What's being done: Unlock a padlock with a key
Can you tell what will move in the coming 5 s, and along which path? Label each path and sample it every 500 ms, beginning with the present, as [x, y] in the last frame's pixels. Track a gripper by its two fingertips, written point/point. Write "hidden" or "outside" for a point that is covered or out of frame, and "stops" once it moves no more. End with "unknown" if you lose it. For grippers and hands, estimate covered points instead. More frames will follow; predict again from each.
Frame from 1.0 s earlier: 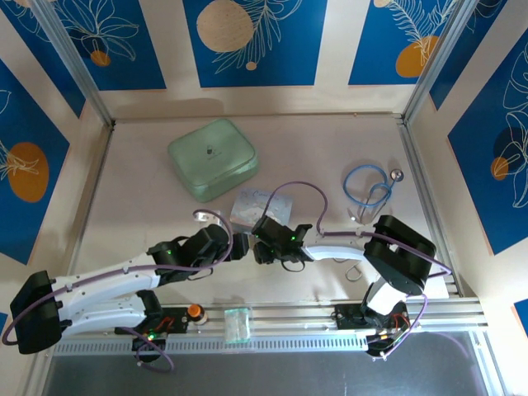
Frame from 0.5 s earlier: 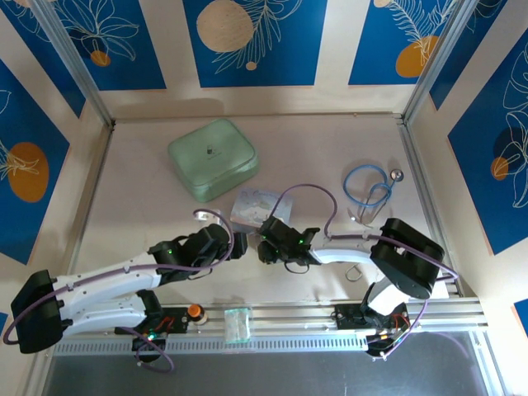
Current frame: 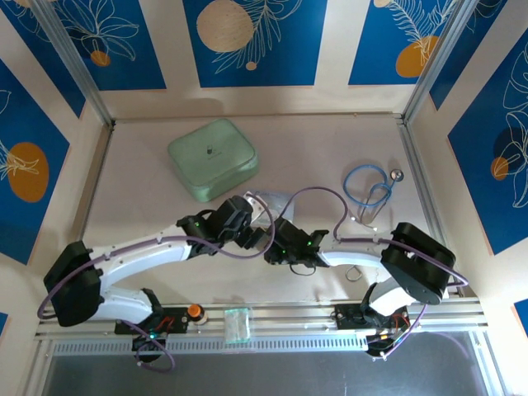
lavender tin box: [264, 213] [271, 210] [274, 207] [276, 206] [277, 205] [278, 205] [278, 205] [278, 205] [273, 204] [265, 202] [263, 201]
brass padlock with key: hidden [278, 246] [284, 243] [289, 242] [292, 242] [295, 240] [298, 237] [301, 234] [301, 237] [300, 244] [305, 248]
left gripper: [253, 224]/[260, 234] [266, 224]/[267, 233] [271, 223]/[271, 232] [277, 222]/[277, 231] [283, 221]/[282, 231] [285, 221]/[285, 230] [285, 221]/[285, 229] [284, 221]/[284, 229] [276, 217]/[281, 230] [252, 210]/[269, 230] [226, 208]/[251, 226]
right gripper: [265, 249]/[268, 243] [276, 251]/[279, 244] [282, 250]/[285, 243] [287, 249]/[290, 242] [290, 248]/[293, 242] [292, 245]/[296, 239] [294, 240]/[298, 234] [296, 235]/[301, 229] [297, 237]/[302, 231] [298, 247]/[301, 240] [302, 251]/[306, 244]

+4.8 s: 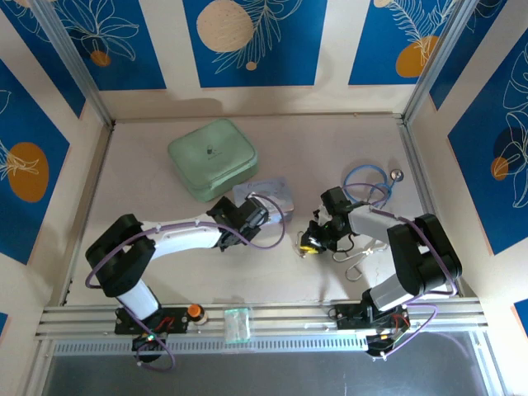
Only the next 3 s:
left gripper: [233, 208]/[256, 228] [216, 208]/[243, 224] [194, 208]/[226, 219] [157, 209]/[194, 209] [140, 209]/[179, 207] [145, 196]/[183, 198] [148, 190]/[186, 193]
right gripper: [301, 250]/[304, 243] [304, 253]/[308, 246] [306, 252]/[311, 244] [309, 232]/[324, 222] [332, 198]/[363, 194] [332, 189]/[369, 189] [332, 187]/[370, 187]

